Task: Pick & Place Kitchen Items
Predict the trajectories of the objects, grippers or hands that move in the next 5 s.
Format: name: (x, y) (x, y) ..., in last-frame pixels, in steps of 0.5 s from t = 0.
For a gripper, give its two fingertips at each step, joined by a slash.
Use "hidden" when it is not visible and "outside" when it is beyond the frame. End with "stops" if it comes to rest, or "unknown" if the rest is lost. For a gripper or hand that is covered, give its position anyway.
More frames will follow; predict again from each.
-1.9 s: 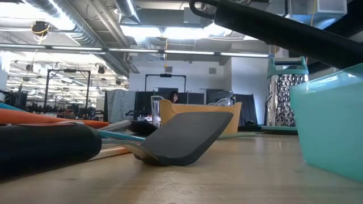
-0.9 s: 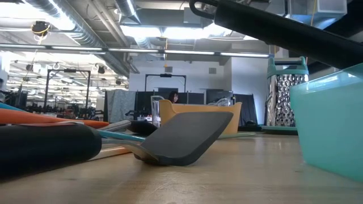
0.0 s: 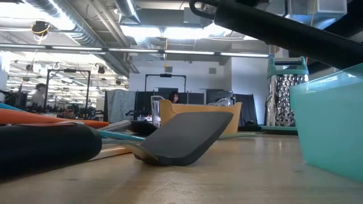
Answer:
robot's left gripper: outside outside (124, 34)/(124, 26) (111, 68)/(112, 59) (73, 107)/(73, 102) (87, 99)/(88, 95) (89, 102)/(90, 100) (95, 120)/(95, 120) (89, 135)/(89, 137) (84, 138)/(84, 138) (84, 118)/(84, 118)
robot's right gripper: outside outside outside/(213, 2) outside outside outside outside outside outside outside outside

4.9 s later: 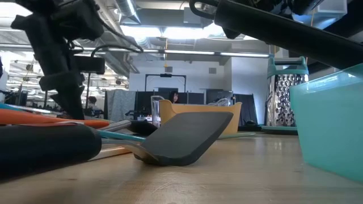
gray knife: (61, 113) (100, 91) (136, 70) (156, 67) (168, 67) (173, 60) (173, 61) (171, 61) (166, 63) (162, 65) (158, 67)
robot's left gripper: (82, 120)/(82, 121) (110, 94)/(110, 95) (146, 70)/(146, 69) (164, 69)/(165, 68) (186, 56)/(187, 56) (186, 56)/(187, 55) (186, 56)/(186, 56) (185, 60)/(185, 59) (178, 69)/(177, 68) stops
robot's right gripper: outside outside/(232, 6) (237, 20)/(232, 29) (237, 19)/(231, 28) (235, 13)/(228, 21) (233, 20)/(226, 28) (230, 24)/(223, 32) (228, 30)/(222, 37) (221, 47)/(218, 54) (197, 43)/(193, 54) (180, 67)/(182, 74)

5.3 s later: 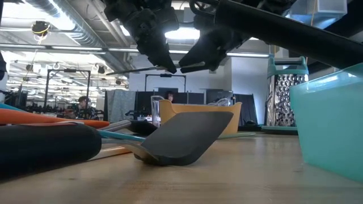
gray knife: (157, 68) (157, 68) (157, 68) (168, 76) (184, 79) (194, 88) (198, 100) hidden hidden hidden hidden
black utensil with looped handle: (284, 33) (284, 33) (284, 33) (284, 33) (284, 33) (284, 33) (284, 33) (284, 33) (282, 37) (278, 49) (278, 49)
robot's left gripper: (174, 70)/(173, 69) (175, 69)/(174, 68) (173, 71)/(172, 70) (173, 46)/(171, 41) (152, 11)/(147, 2) (142, 0)/outside outside outside outside outside outside
robot's right gripper: (178, 63)/(179, 70) (178, 68)/(180, 73) (179, 73)/(180, 74) (184, 80)/(186, 82) (194, 73)/(196, 74) (203, 86)/(205, 87) (197, 99)/(199, 100) (201, 111)/(203, 111) (202, 115)/(204, 115) (200, 113)/(205, 113) (186, 83)/(190, 84)

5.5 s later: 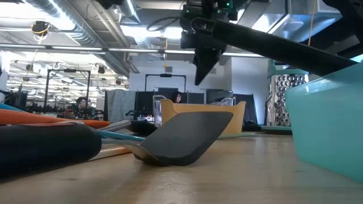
clear plastic bin: (195, 115) (195, 115) (200, 115) (210, 115) stops
robot's left gripper: (120, 2)/outside (118, 27)/(109, 19) (119, 26)/(111, 18) (119, 26)/(111, 18) (122, 27)/(114, 20) outside outside (115, 30)/(115, 28) (105, 11)/(101, 7) (82, 14)/(77, 8) outside
robot's right gripper: (196, 81)/(195, 83) (211, 90)/(214, 92) (218, 99)/(223, 100) (236, 105)/(241, 103) (199, 81)/(201, 81) outside/(193, 1) (214, 2)/(212, 12) outside/(219, 2) outside outside outside

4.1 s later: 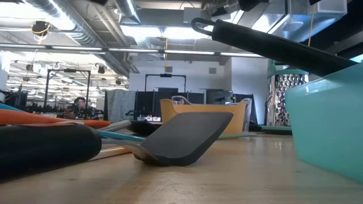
orange silicone spatula: (48, 120) (48, 120) (48, 120) (48, 120) (48, 120) (48, 120) (48, 120) (48, 120) (47, 121) (54, 116) (59, 114)
robot's left gripper: outside outside (89, 3)/outside (117, 75)/(116, 72) (112, 49)/(109, 43) (28, 63)/(15, 50) (62, 107)/(56, 89) (66, 117)/(66, 105) (57, 139)/(57, 134) (56, 135)/(53, 131) (60, 129)/(58, 125)

